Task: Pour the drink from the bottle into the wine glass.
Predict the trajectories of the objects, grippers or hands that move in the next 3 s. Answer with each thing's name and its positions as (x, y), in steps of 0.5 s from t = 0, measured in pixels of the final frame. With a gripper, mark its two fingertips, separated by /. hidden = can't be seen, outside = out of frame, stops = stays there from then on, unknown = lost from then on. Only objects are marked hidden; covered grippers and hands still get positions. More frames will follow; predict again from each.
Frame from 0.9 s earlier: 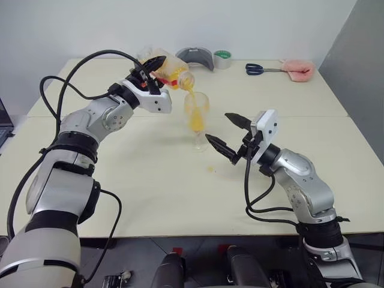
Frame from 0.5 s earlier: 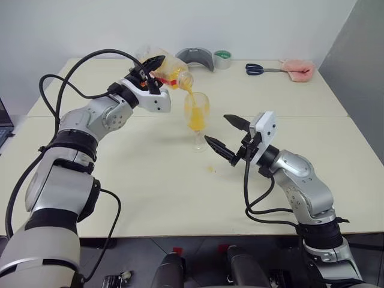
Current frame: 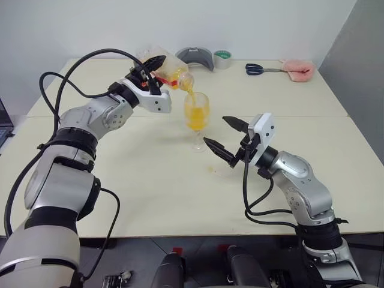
clear plastic juice bottle: (164, 67) (164, 65) (169, 65) (160, 82) (118, 121) stops
left gripper: (166, 56)/(163, 83) (167, 54)/(164, 81) (170, 54)/(167, 81) (154, 75)/(163, 93) (103, 122)/(127, 121) (100, 131)/(130, 129) (94, 141)/(130, 139)
right gripper: (203, 137)/(222, 118) (203, 138)/(221, 119) (203, 139)/(221, 119) (199, 142)/(217, 121) (185, 158)/(200, 133) (188, 159)/(204, 136) (199, 157)/(218, 138)

